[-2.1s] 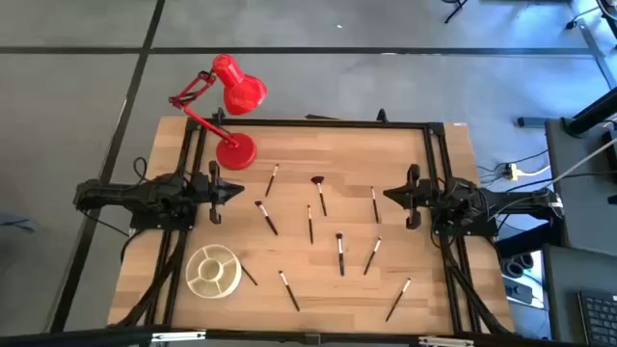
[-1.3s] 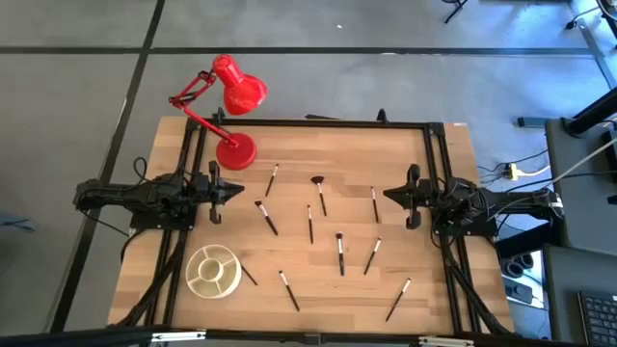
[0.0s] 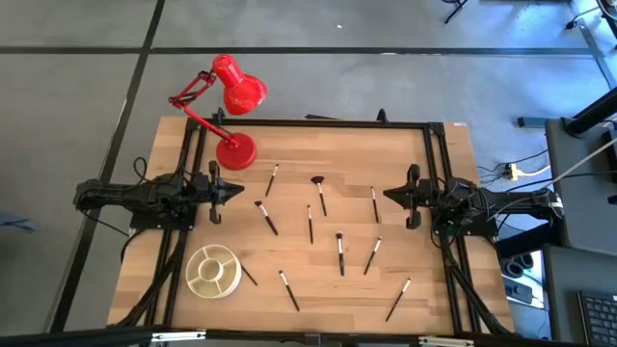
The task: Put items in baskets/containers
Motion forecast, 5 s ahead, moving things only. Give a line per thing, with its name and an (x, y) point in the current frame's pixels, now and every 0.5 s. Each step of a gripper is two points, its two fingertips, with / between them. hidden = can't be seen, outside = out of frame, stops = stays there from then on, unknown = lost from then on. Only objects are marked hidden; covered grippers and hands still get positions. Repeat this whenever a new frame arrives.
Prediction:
robot's left gripper: (245, 188)/(245, 189) (242, 178)/(242, 178) (240, 171)/(240, 171) (231, 156)/(231, 156) (227, 151)/(227, 151) (238, 159)/(240, 160) (255, 155)/(258, 157) (278, 155)/(283, 159) (273, 160)/(279, 164) (275, 166)/(275, 166) (275, 150)/(276, 150)
robot's right gripper: (382, 195)/(382, 194) (384, 183)/(384, 182) (384, 175)/(385, 175) (366, 177)/(372, 175) (361, 181)/(367, 177) (346, 155)/(350, 151) (365, 125)/(369, 124) (370, 118)/(374, 117) (374, 126)/(377, 125) (365, 135)/(369, 134) (346, 145)/(349, 143)

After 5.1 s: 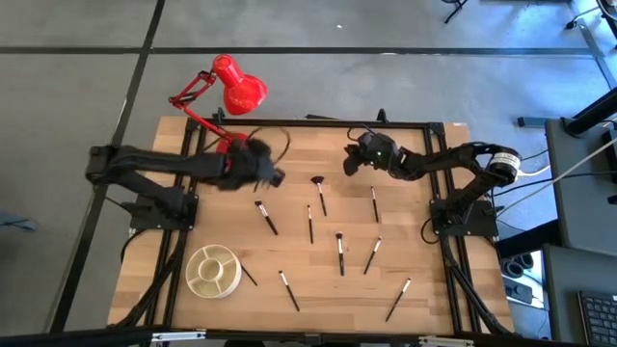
small thin makeup brush: hidden hidden (234, 241) (229, 249) (226, 258) stops
robot's left gripper: (270, 152)/(270, 152) (256, 203)/(256, 203) (244, 234)/(244, 234) (239, 233)/(239, 234) (231, 219)/(235, 223) (229, 195)/(238, 198) (247, 187)/(255, 190) (242, 200)/(251, 200) (248, 195)/(256, 196) (257, 196)/(265, 197) (259, 201)/(267, 201)
robot's right gripper: (344, 148)/(347, 146) (333, 163)/(335, 160) (328, 155)/(330, 152) (326, 154)/(329, 151) (324, 161)/(326, 158) (324, 166)/(326, 163) (326, 167)/(328, 164) stops

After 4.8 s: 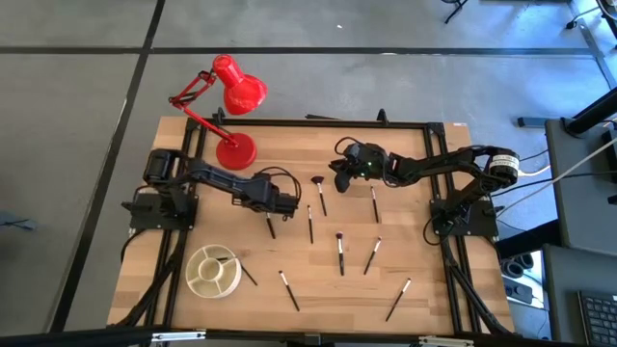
thick angled makeup brush: (269, 220) (269, 221) (261, 219) hidden (235, 239) (228, 244) (225, 254) stops
robot's left gripper: (259, 198)/(267, 199) (261, 202)/(269, 203) (261, 197)/(261, 197) (253, 202)/(253, 203) (245, 236)/(245, 237) (238, 233)/(239, 234) (233, 225)/(238, 231) (261, 195)/(269, 200) (283, 171)/(290, 174) (301, 164)/(308, 168) (304, 163)/(310, 168)
robot's right gripper: (329, 164)/(331, 162) (329, 164)/(331, 162) (329, 165)/(331, 163) (329, 165)/(331, 162) (328, 164)/(330, 161) (326, 161)/(328, 159) (326, 161)/(328, 158) (338, 154)/(340, 152) (334, 160)/(335, 159) (367, 166)/(372, 162) (369, 189)/(375, 185)

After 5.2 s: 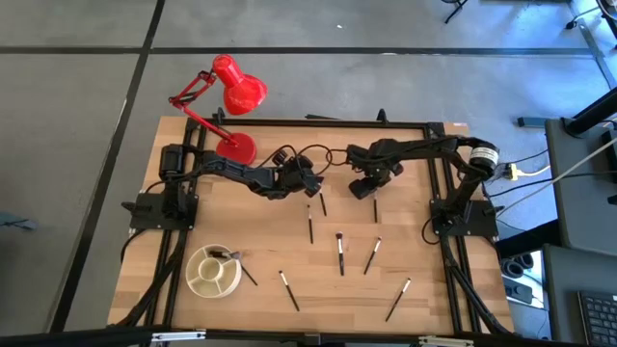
slim makeup brush: (374, 204) (372, 200) (352, 197) (327, 195) (303, 193) (264, 217) (238, 236) (231, 247) (225, 256) stops
robot's left gripper: (304, 161)/(309, 167) (298, 157)/(304, 163) (289, 159)/(294, 165) (292, 150)/(297, 156) (288, 144)/(293, 150) (284, 145)/(289, 151) (283, 150)/(287, 157) (279, 148)/(284, 154) (280, 151)/(284, 157) (273, 153)/(278, 159) (265, 142)/(271, 148)
robot's right gripper: (371, 189)/(376, 186) (366, 185)/(366, 185) (329, 145)/(329, 145) (313, 135)/(313, 135) (304, 184)/(304, 183) (273, 207)/(273, 207) (235, 230)/(235, 230) (228, 243)/(227, 241) (229, 240)/(224, 231) (270, 214)/(270, 208) (310, 179)/(315, 173)

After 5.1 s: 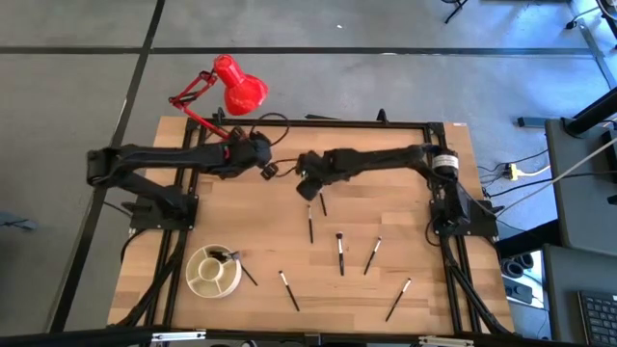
fan makeup brush: (321, 195) (321, 195) (316, 196) (289, 208) (258, 208) (241, 220) (228, 237) (220, 247) (228, 253) stops
slim makeup brush: (310, 224) (310, 224) (310, 224) (300, 228) stops
robot's left gripper: (262, 142)/(268, 149) (252, 146)/(258, 153) (251, 147)/(257, 153) (225, 139)/(232, 145) (208, 141)/(216, 146) (201, 136)/(210, 140) (201, 136)/(210, 140) (201, 135)/(210, 139) (201, 135)/(210, 139) (202, 132)/(211, 136) (205, 131)/(214, 136)
robot's right gripper: (313, 178)/(319, 172) (316, 182)/(323, 177) (313, 184)/(315, 183) (283, 191)/(283, 191) (252, 189)/(253, 189) (237, 195)/(237, 194) (223, 224)/(223, 223) (223, 240)/(223, 237) (231, 237)/(229, 226) (268, 216)/(271, 207) (279, 217)/(282, 210)

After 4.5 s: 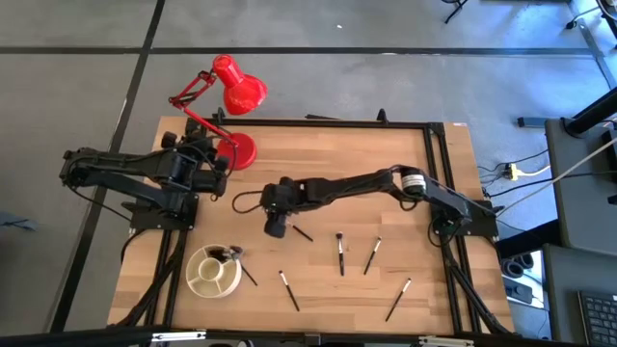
slim makeup brush: (298, 229) (298, 229) (300, 228) (299, 225) (272, 226) (255, 203) (247, 215) (253, 196) (287, 178) (318, 185) (335, 201)
robot's left gripper: (202, 132)/(211, 136) (205, 131)/(214, 136) (204, 130)/(213, 135) (204, 130)/(213, 135) (204, 130)/(213, 135) (203, 128)/(213, 133) (206, 129)/(215, 134) (209, 140)/(217, 146) (239, 147)/(246, 154) (293, 171)/(297, 186) (330, 197)/(332, 212)
robot's right gripper: (268, 216)/(271, 207) (279, 217)/(282, 210) (283, 222)/(285, 217) (283, 220)/(283, 220) (252, 211)/(252, 211) (248, 189)/(248, 188) (239, 200)/(239, 200) (245, 184)/(245, 184) (290, 168)/(290, 168) (322, 167)/(322, 167) (334, 195)/(334, 195)

